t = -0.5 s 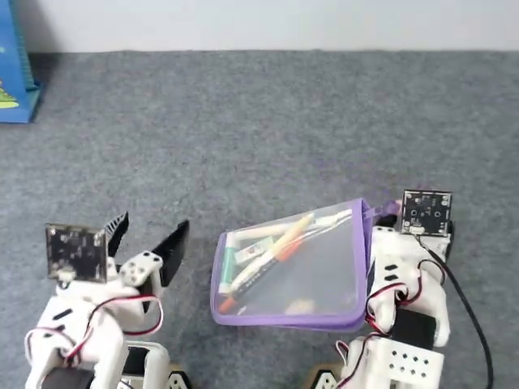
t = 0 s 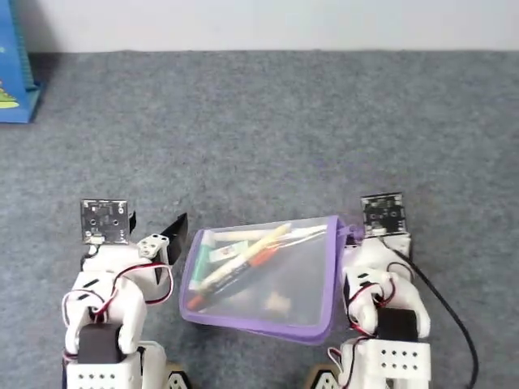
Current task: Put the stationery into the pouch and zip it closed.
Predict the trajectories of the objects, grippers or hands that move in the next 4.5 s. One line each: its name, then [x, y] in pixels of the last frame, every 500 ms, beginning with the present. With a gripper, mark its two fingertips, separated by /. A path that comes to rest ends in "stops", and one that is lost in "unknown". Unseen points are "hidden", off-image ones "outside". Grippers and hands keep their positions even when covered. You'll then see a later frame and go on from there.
clear pouch with purple trim: [266, 277] [263, 281] [260, 285] [257, 288] [259, 292] stops
left gripper: [135, 211]/[186, 213] [136, 218]/[174, 219] [136, 225]/[161, 225] [138, 231]/[151, 230] [141, 236]/[148, 235] [141, 241]/[148, 240] stops
right gripper: [374, 226]/[381, 225] [373, 232]/[380, 231] [372, 238]/[378, 237] [370, 242]/[377, 242] [372, 246]/[380, 246] [376, 254]/[384, 254] stops

